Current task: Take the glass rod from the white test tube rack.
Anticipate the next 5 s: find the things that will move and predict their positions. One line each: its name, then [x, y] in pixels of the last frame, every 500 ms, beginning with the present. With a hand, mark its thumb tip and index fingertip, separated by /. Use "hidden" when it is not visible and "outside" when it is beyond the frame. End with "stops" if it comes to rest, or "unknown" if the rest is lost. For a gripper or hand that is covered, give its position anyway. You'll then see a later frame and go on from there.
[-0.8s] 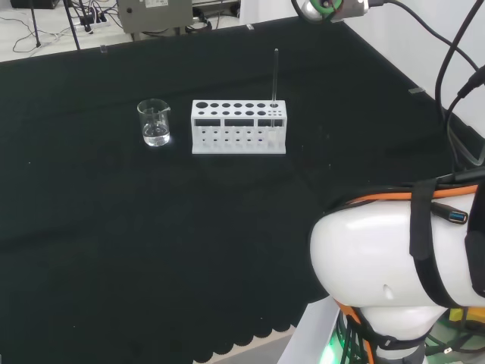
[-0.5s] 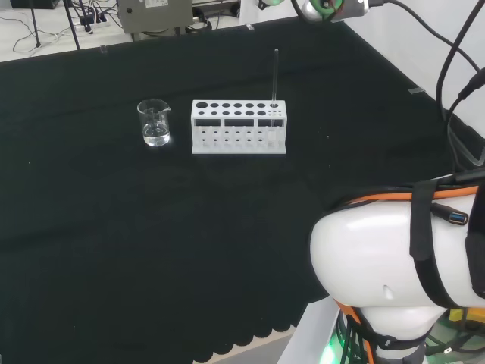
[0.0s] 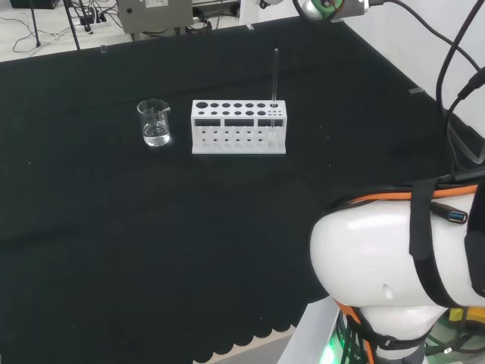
robot hand: outside outside outside outside outside outside outside [275, 27]/[278, 2] [270, 43]/[272, 19] [268, 57]/[268, 34] [269, 64]/[270, 43]

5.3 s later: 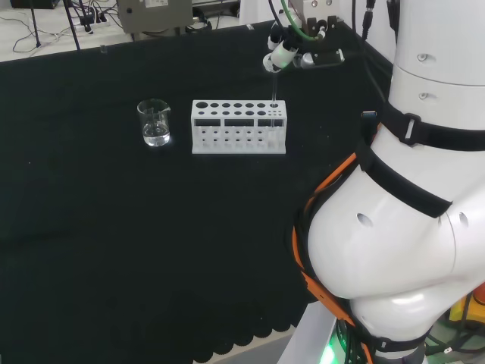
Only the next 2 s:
clear glass rod: [274, 96] [273, 96] [273, 92] [273, 82] [274, 71]
robot hand: [271, 65]/[272, 45] [271, 67]/[270, 51] [272, 63]/[269, 50] [273, 53]/[270, 40] [274, 42]/[271, 30]

